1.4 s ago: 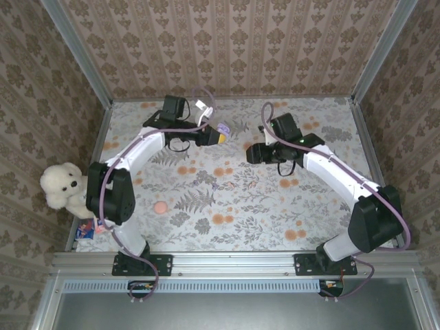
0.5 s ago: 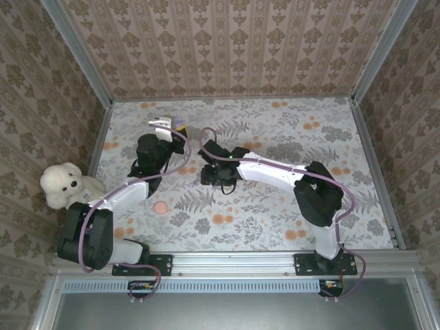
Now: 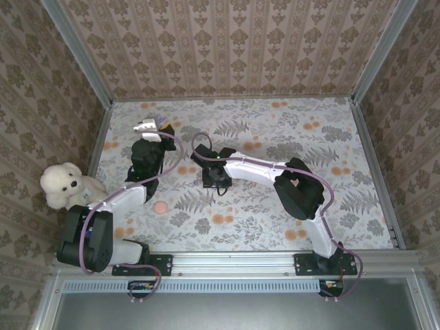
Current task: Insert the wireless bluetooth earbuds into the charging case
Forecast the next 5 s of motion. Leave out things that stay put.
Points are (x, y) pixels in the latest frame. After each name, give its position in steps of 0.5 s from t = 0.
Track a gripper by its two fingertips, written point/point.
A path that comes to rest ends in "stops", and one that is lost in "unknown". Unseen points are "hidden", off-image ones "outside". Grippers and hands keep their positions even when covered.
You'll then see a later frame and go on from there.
purple charging case: (162, 120) (161, 120) (161, 120) (161, 120) (162, 120) (170, 120) (199, 118) (224, 116) (230, 118) stops
robot's left gripper: (163, 123)/(167, 123) (163, 123)/(167, 123) (162, 124)/(166, 124) (162, 125)/(166, 124) (164, 125)/(168, 125) (174, 123)/(177, 124) (203, 122)/(206, 125) (229, 121)/(231, 124) (233, 122)/(235, 126) (236, 125)/(238, 129) (236, 125)/(238, 129)
robot's right gripper: (210, 184)/(220, 184) (210, 186)/(219, 186) (211, 186)/(219, 186) (213, 186)/(217, 185) (217, 186)/(220, 186) (222, 165)/(225, 165) (245, 122)/(248, 123) (247, 110)/(250, 111) (239, 115)/(242, 115) (238, 118)/(241, 117) (237, 118)/(240, 118)

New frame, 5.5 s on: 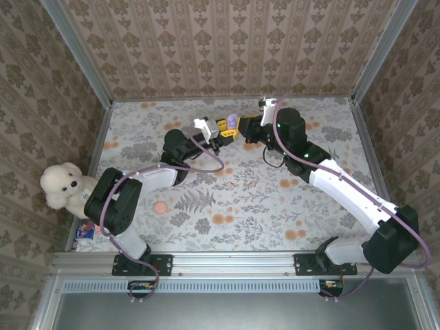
purple charging case: (233, 120) (233, 120) (233, 120) (232, 120) (232, 121) (233, 125) (233, 136) (227, 135) (221, 133) (210, 127) (192, 119)
robot's left gripper: (236, 125)/(238, 129) (236, 125)/(238, 129) (236, 125)/(238, 129) (236, 125)/(238, 129) (235, 126)/(237, 130) (235, 130)/(237, 134) (233, 139)/(235, 143) (226, 140)/(229, 143) (220, 136)/(223, 139) (218, 135)/(221, 138) (192, 121)/(195, 122)
robot's right gripper: (239, 119)/(241, 119) (239, 119)/(241, 119) (238, 119)/(240, 119) (236, 120)/(239, 120) (237, 120)/(238, 120) (239, 128)/(240, 128) (242, 144)/(243, 144) (248, 160)/(248, 160) (244, 173)/(245, 174) (235, 166)/(235, 166) (218, 153)/(229, 155)

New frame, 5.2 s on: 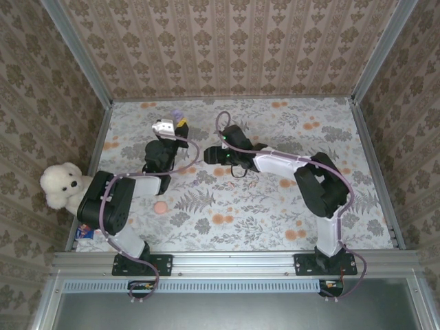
purple charging case: (177, 115) (157, 115) (149, 118) (147, 119) stops
robot's left gripper: (179, 119)/(183, 119) (153, 118)/(157, 117) (149, 121)/(153, 120) (146, 123)/(150, 122) stops
robot's right gripper: (207, 156)/(220, 157) (198, 163)/(212, 159) (192, 161)/(205, 157) (191, 163)/(201, 159) (191, 169)/(202, 164) (193, 166)/(204, 161) (194, 164)/(203, 159) (195, 166)/(201, 161) (195, 166)/(201, 161) stops

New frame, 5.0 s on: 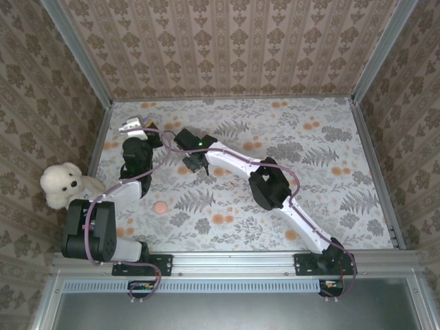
purple charging case: (145, 122) (148, 120) (152, 118) stops
robot's left gripper: (146, 124)/(149, 123) (148, 124)/(152, 123) (157, 121)/(161, 121) stops
robot's right gripper: (196, 163)/(198, 161) (210, 159)/(212, 158) (212, 143)/(216, 142) (205, 156)/(213, 154) (206, 158)/(215, 154) (206, 161)/(214, 156) (213, 167)/(220, 162) (212, 169)/(223, 163) (214, 173)/(226, 173) (216, 173)/(225, 175) (215, 171)/(220, 172)

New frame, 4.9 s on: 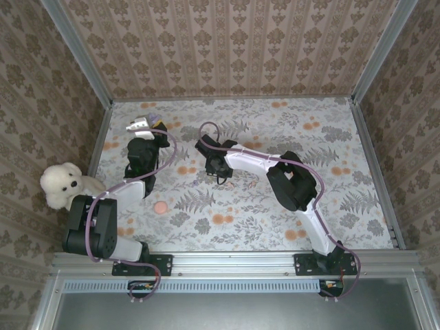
purple charging case: (153, 118) (153, 118) (153, 118) (153, 118) (152, 118) (150, 118) (149, 118) (148, 118) (148, 119) (155, 119) (164, 121)
robot's left gripper: (155, 122)/(159, 121) (155, 122)/(159, 121) (155, 122)/(159, 121) (155, 122)/(159, 121) (155, 121)/(159, 120) (153, 121)/(157, 120) (151, 120)/(155, 119) (150, 120)/(154, 119) (151, 122)/(155, 121) (156, 122)/(159, 122) (172, 126)/(176, 126)
robot's right gripper: (216, 172)/(221, 173) (214, 171)/(219, 170) (215, 170)/(224, 166) (215, 164)/(225, 166) (216, 165)/(225, 167) (214, 167)/(223, 169) (214, 170)/(221, 171) (216, 171)/(219, 171) (219, 172)/(221, 172) (225, 158)/(227, 159) (231, 141)/(233, 141)

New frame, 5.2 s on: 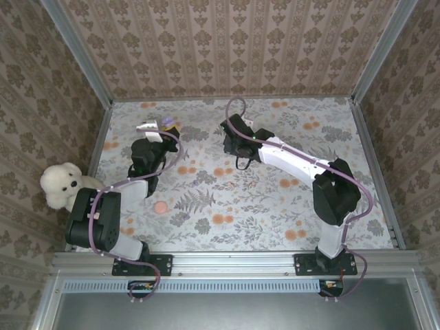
purple charging case: (168, 122) (157, 120) (144, 118) (129, 116) (119, 116) (114, 116) (126, 116) (137, 116) (148, 117) (155, 119) (159, 120)
robot's left gripper: (171, 125)/(175, 125) (159, 125)/(163, 124) (147, 121)/(151, 121) (133, 120)/(137, 119) (123, 121)/(127, 119) (119, 119)/(122, 118) (120, 120)/(123, 118) (130, 119)/(134, 118) (154, 121)/(158, 120) (159, 123)/(162, 122) (164, 124)/(168, 124)
robot's right gripper: (230, 145)/(235, 146) (213, 170)/(237, 167) (204, 181)/(222, 177) (182, 210)/(198, 205) (184, 217)/(198, 212) (183, 217)/(194, 213) (189, 216)/(193, 214) (201, 206)/(204, 205) (219, 172)/(222, 172) (233, 161)/(235, 162) (230, 162)/(240, 165)

